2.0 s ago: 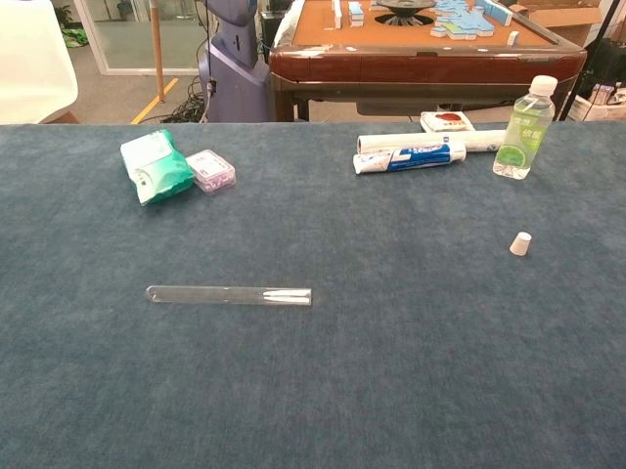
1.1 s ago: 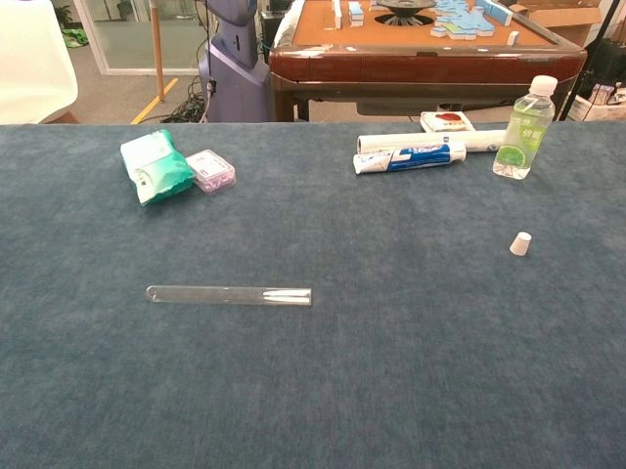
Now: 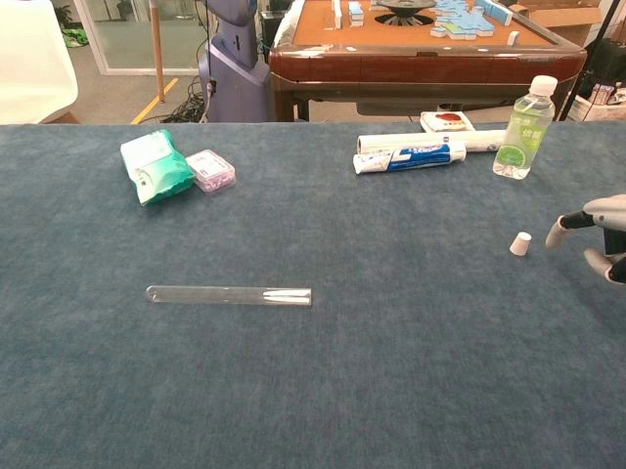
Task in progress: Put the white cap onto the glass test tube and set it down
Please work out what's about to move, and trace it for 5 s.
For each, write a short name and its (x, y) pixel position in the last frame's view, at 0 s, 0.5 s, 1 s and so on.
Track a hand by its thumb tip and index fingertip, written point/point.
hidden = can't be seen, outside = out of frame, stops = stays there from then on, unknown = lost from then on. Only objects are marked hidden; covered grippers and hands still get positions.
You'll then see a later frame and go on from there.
white cap: (520, 244) (517, 245) (510, 245) (504, 248) (500, 248) (491, 246) stops
left robot hand: outside outside outside outside outside outside outside (20, 227)/(39, 206) (112, 269)/(138, 240) (164, 290)/(186, 263) (197, 303)/(215, 277)
right robot hand: (588, 253)/(549, 245) (554, 237)/(520, 232) (550, 244)/(514, 240) (561, 243)/(524, 237) (554, 248)/(517, 241) (537, 241)/(499, 236) (557, 207)/(515, 199) outside outside outside outside

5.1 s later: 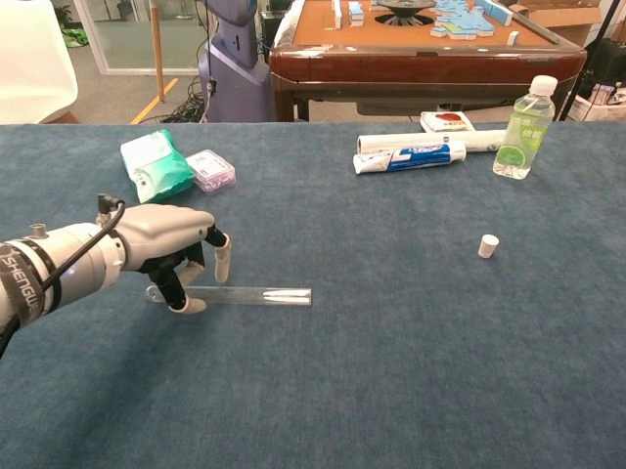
white cap: (488, 246) (488, 246) (488, 246) (488, 246) (488, 246) (488, 246) (488, 246) (488, 246) (488, 247) (483, 242) (458, 213)
glass test tube: (229, 295) (229, 295) (225, 296) (217, 278) (201, 244) (194, 250) (184, 258) (178, 260) (177, 261) (175, 257) (180, 243)
left robot hand: (203, 306)/(221, 279) (217, 307)/(230, 284) (214, 308)/(222, 288) (203, 288)/(212, 271) (186, 259)/(195, 240) (175, 268)/(186, 246) (165, 275)/(177, 254) (161, 277)/(172, 256) (160, 278)/(171, 257) (160, 274)/(170, 253) (166, 261)/(174, 241)
right robot hand: outside outside outside outside (605, 160)/(594, 134) (535, 216)/(525, 194) (513, 242)/(505, 221) (497, 249)/(491, 232) (492, 250)/(489, 235) (486, 243)/(485, 231) (462, 211)/(460, 200)

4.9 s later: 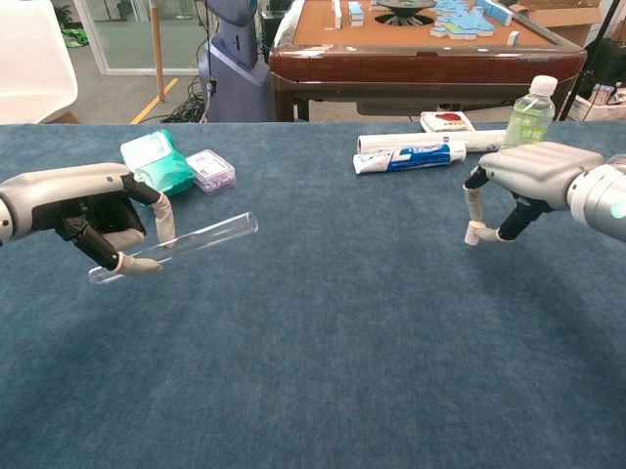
white cap: (474, 233) (393, 133) (340, 113) (333, 129) (326, 135) (316, 140) (308, 148) (308, 159) (310, 165) (299, 193) (307, 256)
glass test tube: (174, 248) (205, 220) (236, 206) (246, 202) (246, 204) (244, 204) (234, 202) (229, 203) (225, 202) (215, 215) (226, 252)
left robot hand: (159, 266)/(168, 245) (190, 240)/(200, 222) (221, 229)/(228, 211) (232, 226)/(239, 208) (232, 227)/(239, 210) (230, 225)/(237, 209) (224, 220)/(229, 204) (222, 220)/(226, 206) (218, 218)/(224, 203) (207, 229)/(213, 213) (219, 260)/(224, 245)
right robot hand: (477, 232)/(476, 221) (401, 131)/(397, 116) (349, 111)/(347, 97) (341, 127)/(339, 112) (334, 133)/(332, 118) (325, 139)/(324, 125) (318, 149)/(317, 134) (318, 161)/(317, 146) (328, 177)/(304, 129) (369, 154)/(336, 87) (433, 132)/(398, 64)

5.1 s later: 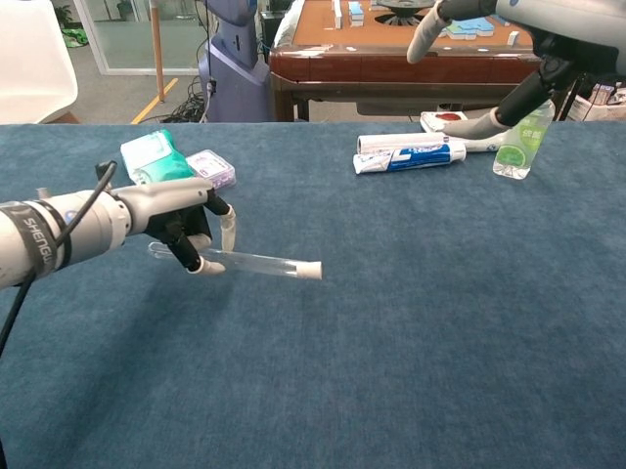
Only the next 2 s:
left robot hand: (223, 268)/(227, 252) (217, 272)/(228, 248) (186, 244)/(214, 202) (92, 173)/(125, 127) outside
right robot hand: (446, 128)/(412, 61) (460, 124)/(426, 56) (494, 107)/(466, 38) (594, 67)/(587, 0) outside

